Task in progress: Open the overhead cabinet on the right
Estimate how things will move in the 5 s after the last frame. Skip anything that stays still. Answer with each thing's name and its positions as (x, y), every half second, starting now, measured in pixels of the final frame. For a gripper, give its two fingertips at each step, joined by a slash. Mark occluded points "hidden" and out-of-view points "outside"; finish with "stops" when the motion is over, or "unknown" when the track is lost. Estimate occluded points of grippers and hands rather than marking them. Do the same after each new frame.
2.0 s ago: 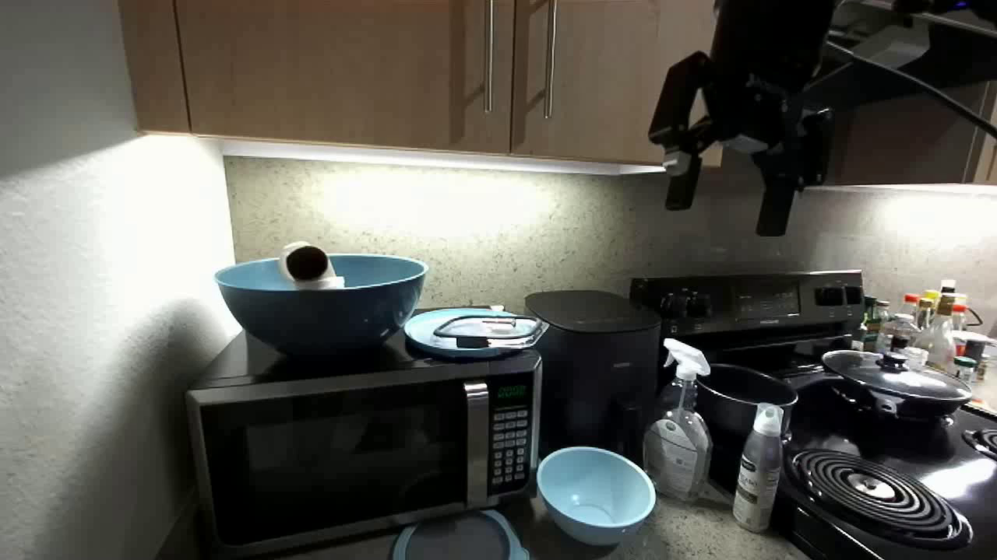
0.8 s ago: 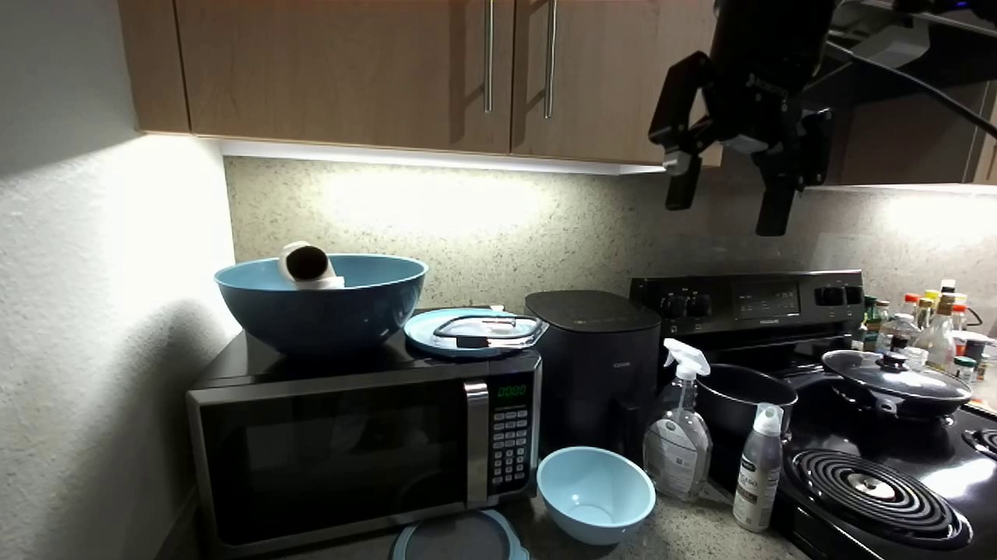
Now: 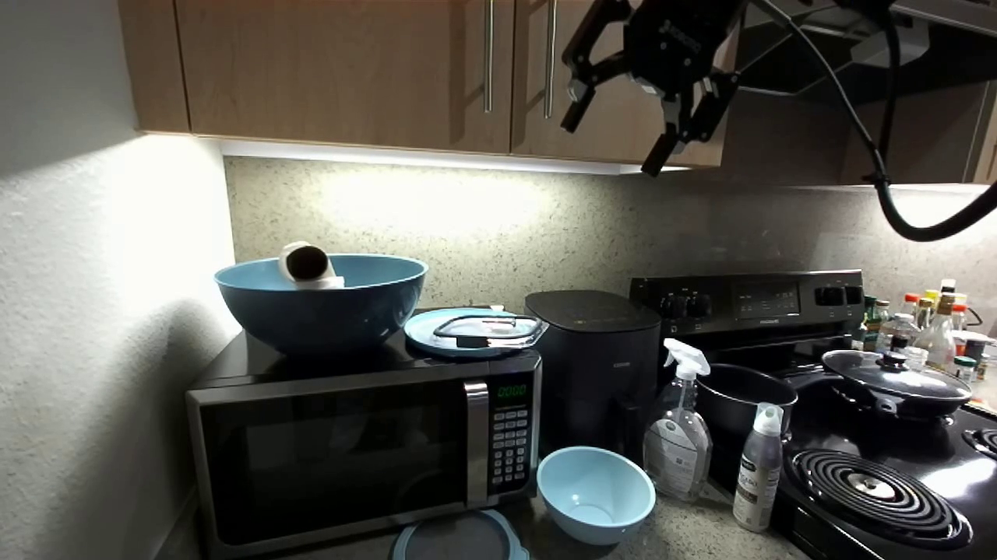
gripper: (646, 171)/(571, 132) (611, 149)/(543, 104) (557, 124)/(509, 71) (563, 100)/(519, 47) (600, 75)/(555, 27) (555, 83)/(507, 35) (508, 82)/(456, 33) (549, 80)/(501, 35) (568, 71)/(520, 28) (588, 62)/(540, 19) (577, 36)/outside

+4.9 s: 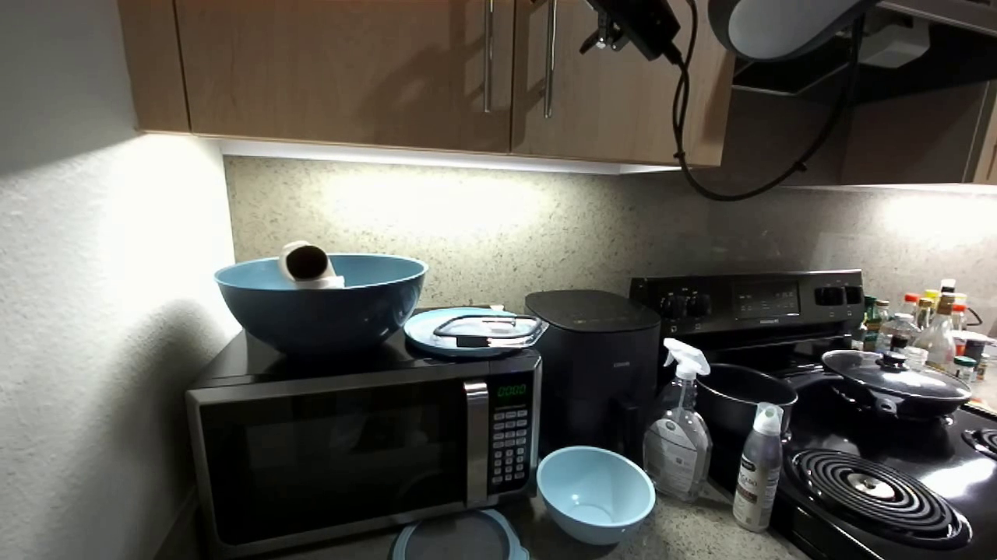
wooden cabinet door with metal handle: (622, 79) (622, 79) (622, 79) (622, 79) (625, 79) (637, 78) (657, 77) (674, 76) (688, 76) stops
gripper: (583, 47)/(538, 0) (565, 21)/outside (556, 30)/outside (546, 28)/(526, 3) (557, 23)/(544, 12) (588, 9)/(574, 1) outside outside outside stops

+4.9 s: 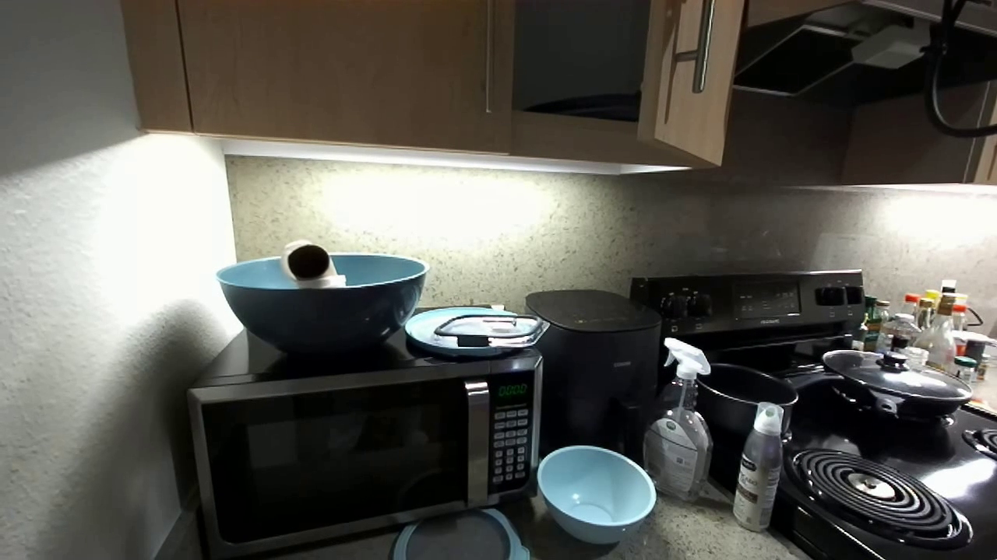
wooden cabinet door with metal handle: (690, 76) (692, 76) (704, 75) (732, 75) (752, 75) (753, 75) (784, 74) (810, 73) (822, 73) (838, 74) (855, 75)

